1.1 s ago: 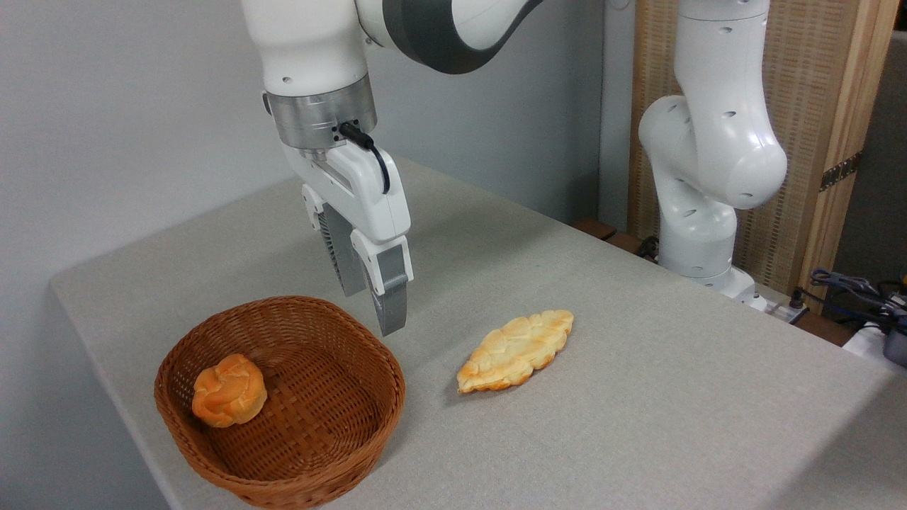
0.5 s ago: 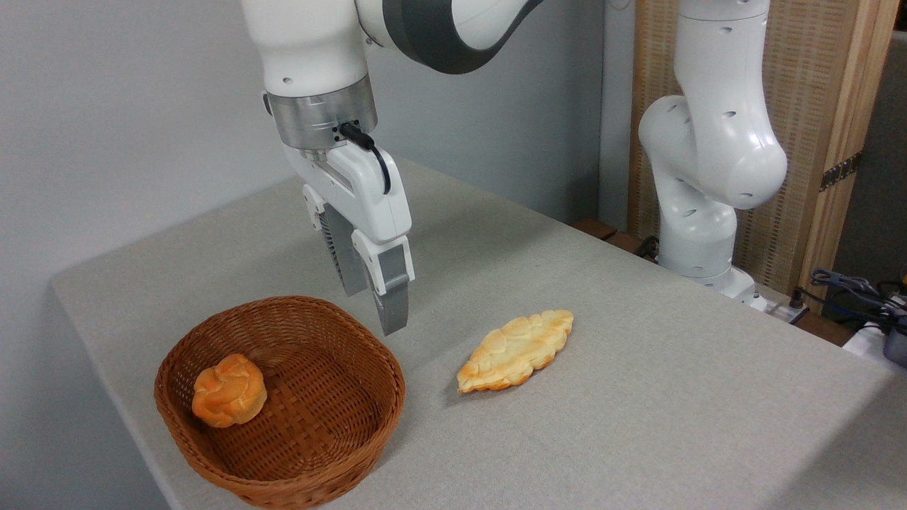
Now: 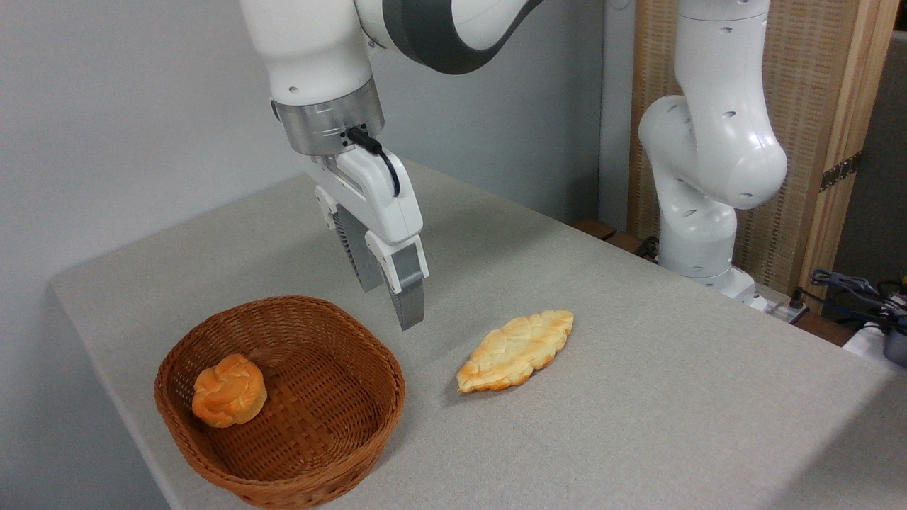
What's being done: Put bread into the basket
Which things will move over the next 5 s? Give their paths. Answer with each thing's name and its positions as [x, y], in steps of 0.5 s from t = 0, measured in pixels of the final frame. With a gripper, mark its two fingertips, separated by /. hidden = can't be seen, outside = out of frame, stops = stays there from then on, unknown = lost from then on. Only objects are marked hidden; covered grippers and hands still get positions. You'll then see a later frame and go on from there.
long pale leaf-shaped bread: [516, 351] [516, 351] [516, 351] [516, 351] [499, 346] [455, 332] [376, 330] [306, 339] [292, 380] [281, 436] [282, 435]
white gripper with grey fingers: [412, 324]/[374, 286] [463, 329]/[422, 292] [507, 360]/[465, 324] [521, 382]/[481, 348] [503, 375]/[468, 343] [454, 352]/[425, 324] [372, 343]/[348, 313] [305, 355]/[281, 314] [302, 363]/[272, 317] [328, 354]/[286, 307] [383, 316]/[336, 275]

